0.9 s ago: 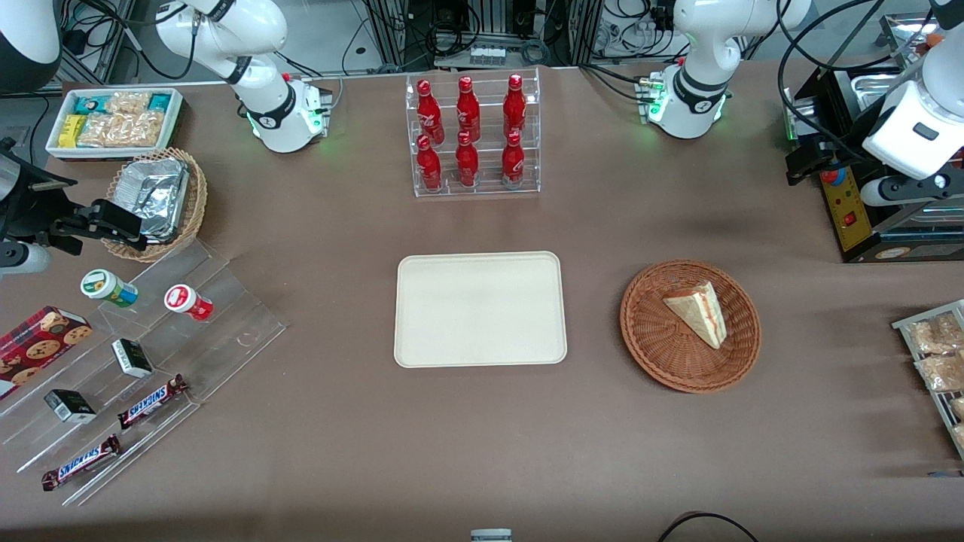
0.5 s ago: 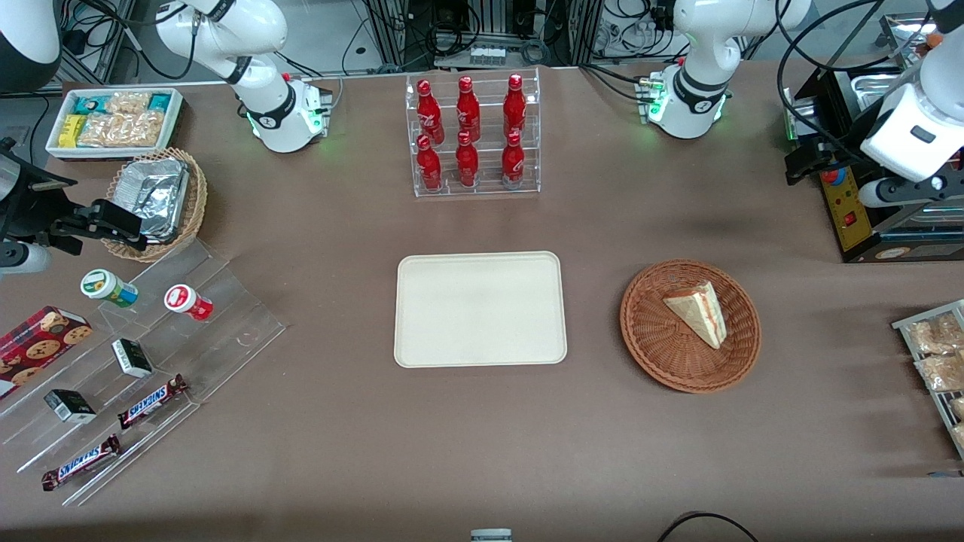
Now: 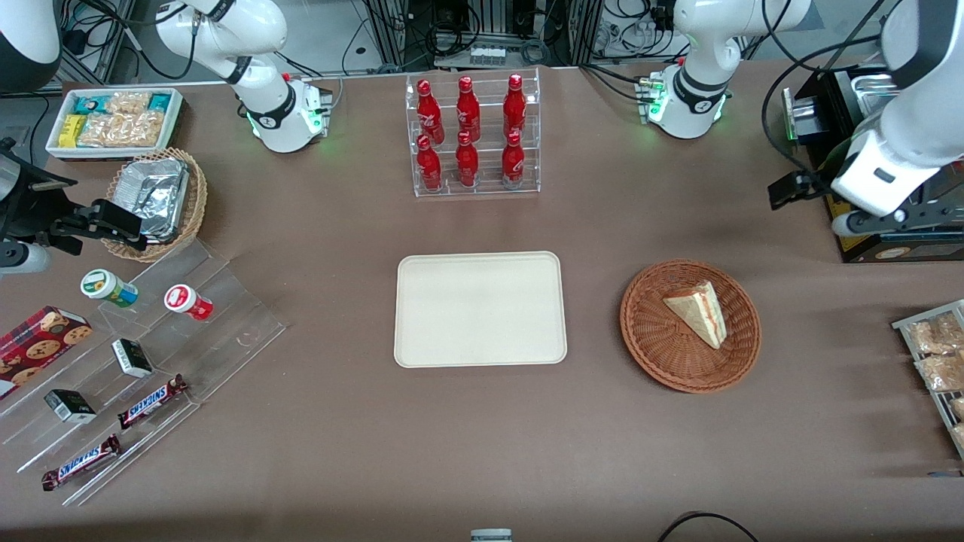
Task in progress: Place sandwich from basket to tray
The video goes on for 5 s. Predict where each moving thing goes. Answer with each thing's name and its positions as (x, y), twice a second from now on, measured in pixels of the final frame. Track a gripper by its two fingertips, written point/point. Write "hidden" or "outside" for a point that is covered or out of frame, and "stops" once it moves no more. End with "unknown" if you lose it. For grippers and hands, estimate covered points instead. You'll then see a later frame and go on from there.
triangular sandwich: (697, 312) (697, 312) (697, 312) (697, 312) (697, 312) (697, 312) (697, 312) (711, 309) (682, 303) (647, 296) (595, 289)
gripper: (774, 206)/(829, 198) (758, 243)/(802, 222) (740, 268)/(776, 241) (701, 289)/(737, 265) (689, 311)/(720, 286) (690, 311)/(715, 287) (697, 300)/(702, 295) (710, 293)/(715, 289) (707, 281)/(712, 278) (664, 271)/(669, 269) (595, 259)/(600, 258)

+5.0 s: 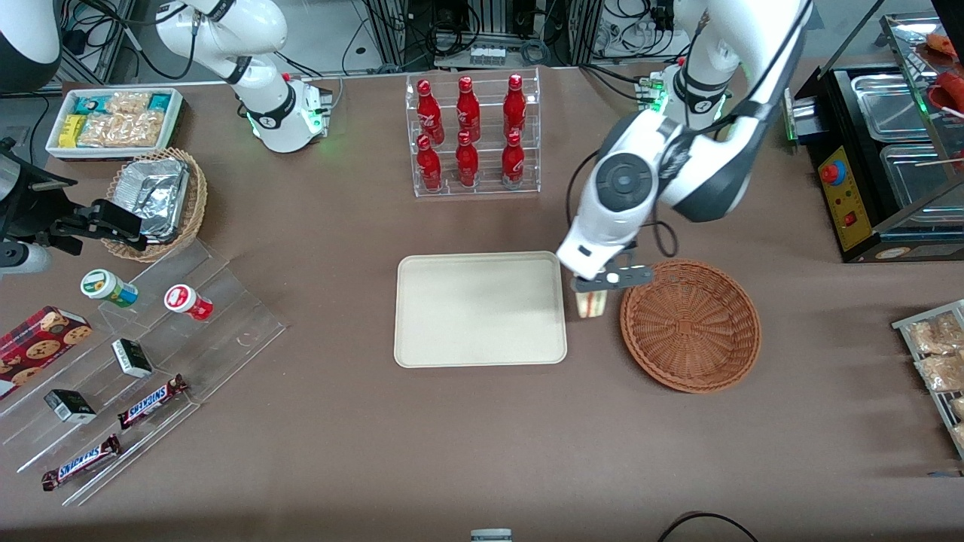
triangular sandwich: (590, 289) (542, 288) (519, 293) (514, 299) (511, 303) (511, 303) (511, 303) hidden hidden hidden (511, 303)
gripper: (591, 259)/(596, 258) (538, 258)/(543, 258) (522, 276)/(527, 276) (517, 284)/(521, 284) (511, 285)/(516, 285) (501, 286)/(526, 284) (488, 297)/(529, 288) (507, 308)/(550, 295) (566, 327)/(613, 310) (660, 326)/(713, 310) (720, 286)/(778, 271)

